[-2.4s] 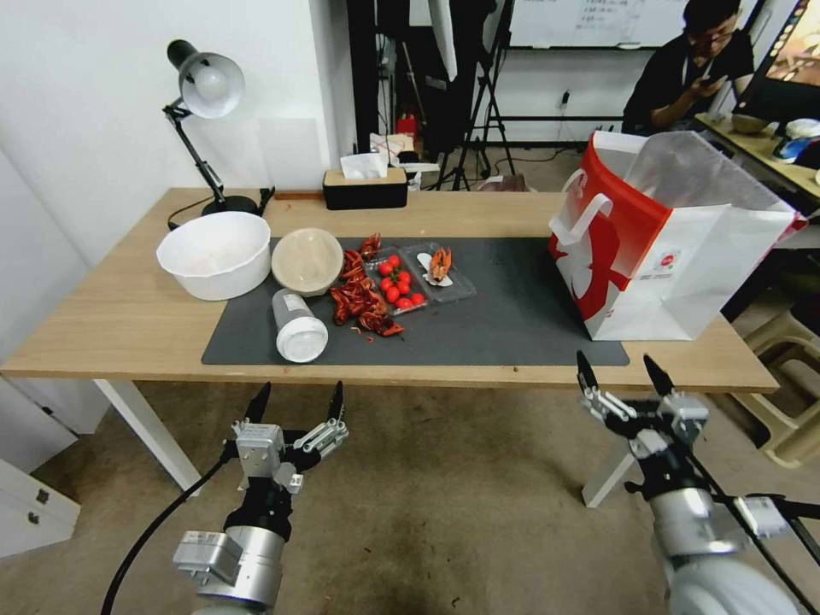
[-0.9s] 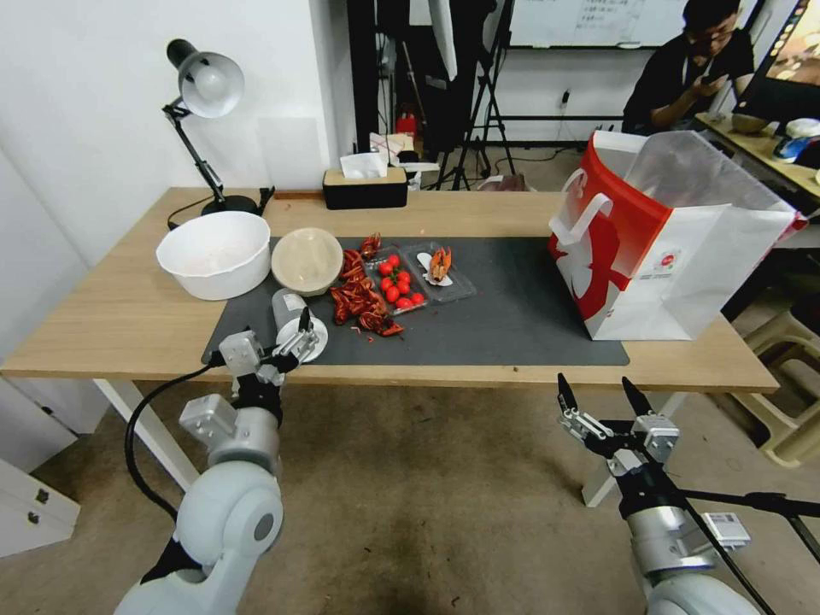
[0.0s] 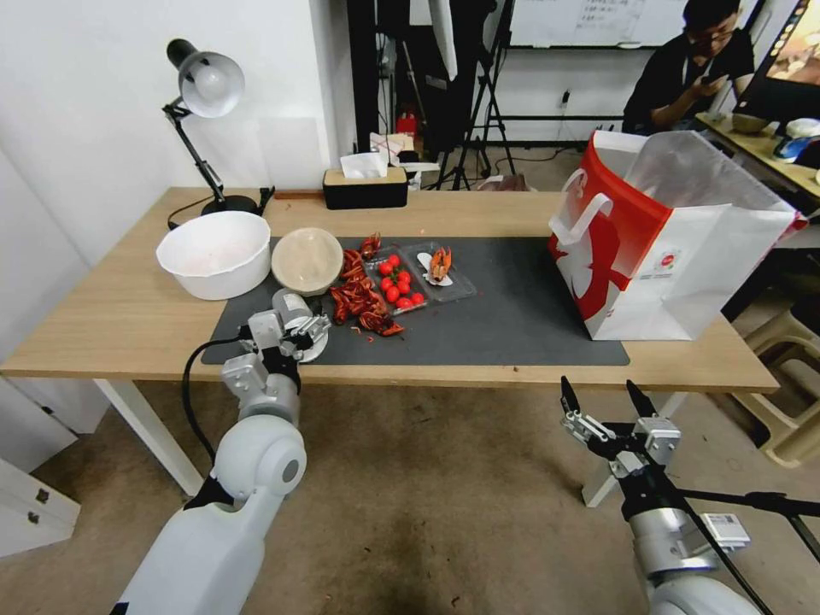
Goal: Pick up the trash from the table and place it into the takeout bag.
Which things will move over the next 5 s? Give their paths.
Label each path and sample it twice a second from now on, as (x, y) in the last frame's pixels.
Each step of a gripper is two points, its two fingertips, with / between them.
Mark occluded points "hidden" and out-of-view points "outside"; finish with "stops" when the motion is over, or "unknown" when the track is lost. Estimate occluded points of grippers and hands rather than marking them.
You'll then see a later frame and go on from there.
clear plastic cup with white lid: (299, 325) (295, 324) (285, 323) (271, 322) (262, 303) (282, 243) (352, 182) (448, 151) (530, 129) (594, 123) (625, 115)
robot's left gripper: (263, 317)/(316, 300) (268, 323)/(323, 311) (272, 335)/(316, 327) (260, 338)/(299, 330) (247, 322)/(285, 317) (280, 251)/(319, 255) (346, 190)/(375, 207) (439, 182)/(458, 211) (523, 123)/(542, 153) (562, 115)/(582, 144) (667, 122)/(689, 153)
robot's right gripper: (624, 379)/(561, 377) (628, 383)/(565, 380) (631, 384)/(567, 380) (628, 385)/(565, 381) (623, 385)/(561, 381) (624, 382)/(560, 379) (627, 385)/(563, 381) (632, 388)/(567, 383) (636, 393)/(570, 387) (637, 397)/(571, 390) (647, 401)/(580, 393)

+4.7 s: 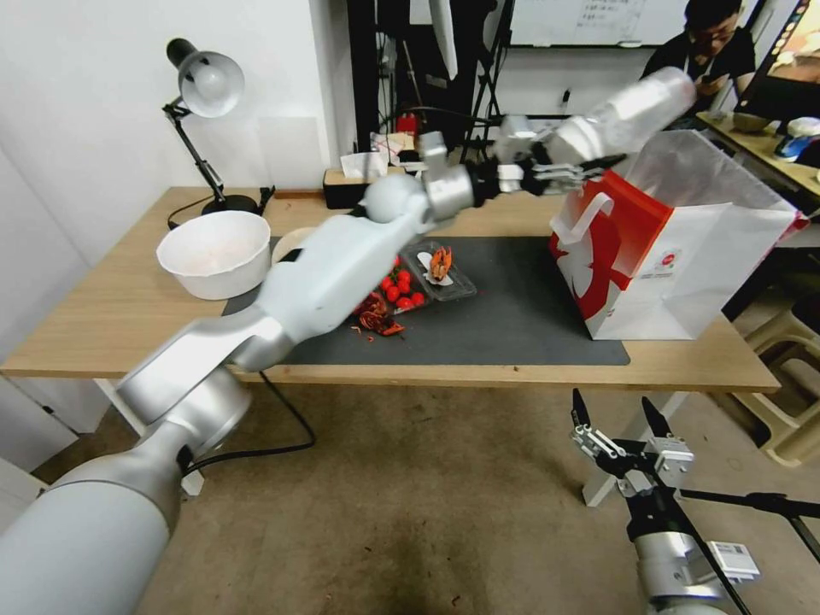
clear plastic cup with white lid: (620, 120) (627, 111) (638, 120) (650, 139) (653, 146) (654, 146) (660, 142) hidden hidden hidden hidden
robot's left gripper: (609, 127)/(629, 157) (656, 109)/(678, 140) (617, 111)/(636, 139) (633, 123)/(640, 162) (639, 134)/(630, 176) (642, 130)/(629, 173) (650, 119)/(629, 168) (650, 96)/(621, 169) (654, 80)/(628, 157) (642, 52)/(665, 121) (472, 107)/(527, 132)
robot's right gripper: (642, 399)/(576, 391) (653, 405)/(586, 395) (659, 406)/(592, 396) (659, 408)/(592, 398) (662, 409)/(596, 399) (663, 409)/(598, 398) (662, 409)/(597, 398) (658, 409)/(594, 398) stops

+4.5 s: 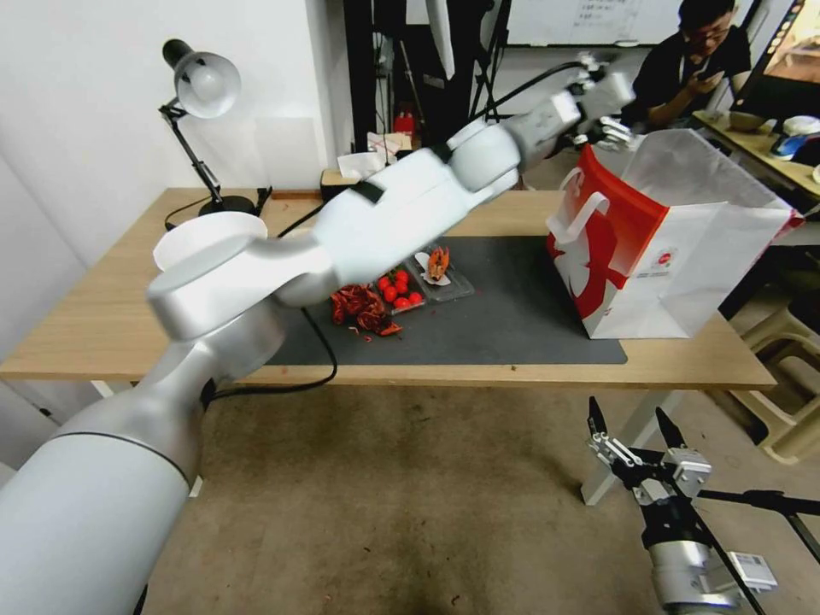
robot's left gripper: (642, 52)/(665, 121) (472, 107)/(527, 132) (418, 147)/(474, 163) (333, 217)/(388, 224) (269, 288)/(327, 290) (254, 315)/(313, 314) (257, 319)/(315, 317) (272, 321)/(317, 299) (287, 306)/(321, 275) (304, 299)/(328, 267) (309, 287)/(317, 276)
robot's right gripper: (656, 409)/(592, 400) (652, 408)/(589, 400) (652, 408)/(587, 400) (645, 407)/(581, 399) stops

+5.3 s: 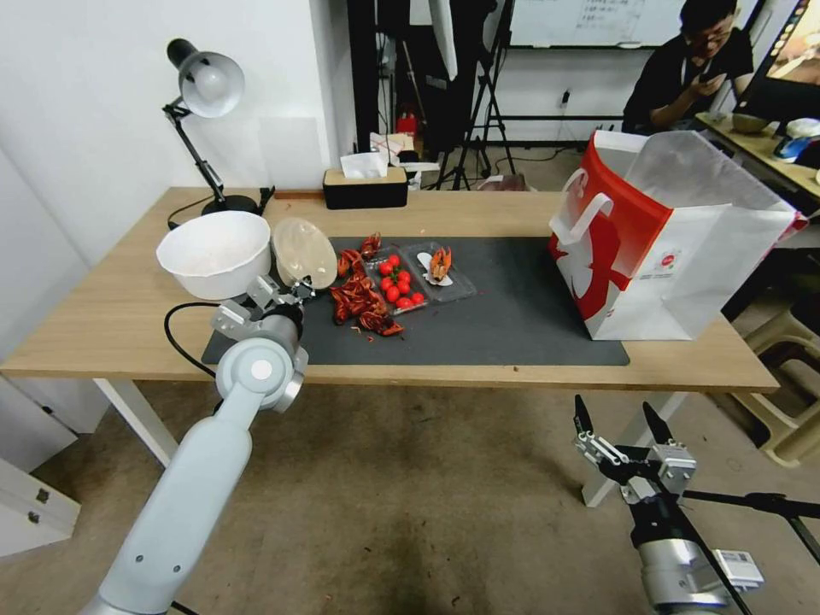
beige disposable bowl: (304, 254) (301, 222) (382, 137) (500, 129) (624, 109) (730, 85) (755, 106) hidden hidden hidden hidden
robot's left gripper: (309, 279)/(310, 278) (309, 251)/(309, 251) (341, 207)/(341, 207) (388, 195)/(388, 195) (504, 169)/(505, 169) (646, 146)/(646, 146) (688, 147)/(689, 148) (673, 129)/(696, 157) (526, 117)/(584, 139) (470, 126)/(530, 142) (331, 207)/(388, 217)
robot's right gripper: (643, 404)/(578, 398) (640, 402)/(575, 396) (640, 403)/(575, 397) (643, 403)/(577, 397) (651, 407)/(584, 399) (658, 412)/(590, 402) (664, 413)/(596, 403) (666, 414)/(599, 403) (660, 412)/(593, 402) stops

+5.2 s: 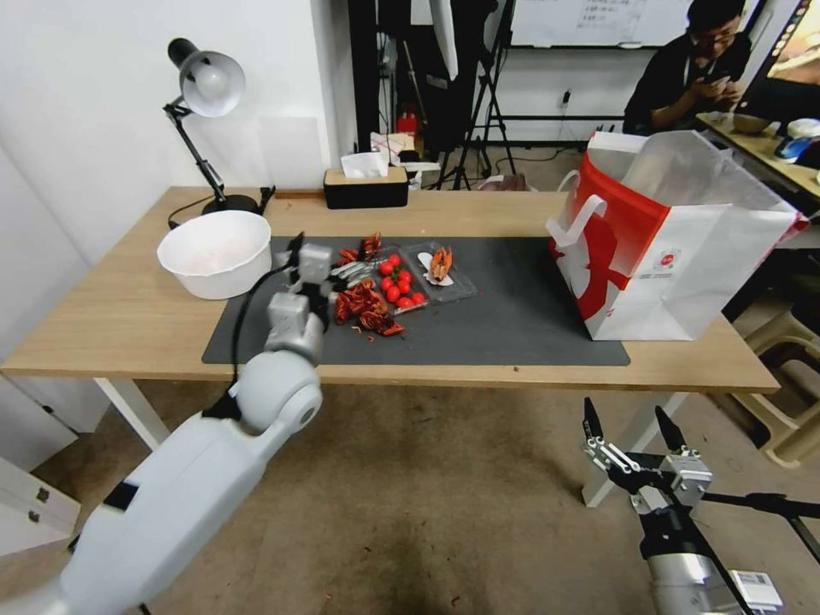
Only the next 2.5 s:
robot's left gripper: (306, 233)/(364, 241) (267, 271)/(328, 274) (243, 337)/(306, 337) (240, 373)/(304, 371) (239, 387)/(302, 383) (240, 389)/(304, 385)
robot's right gripper: (656, 408)/(588, 400) (657, 404)/(589, 398) (653, 397)/(587, 394) (644, 396)/(581, 395) stops

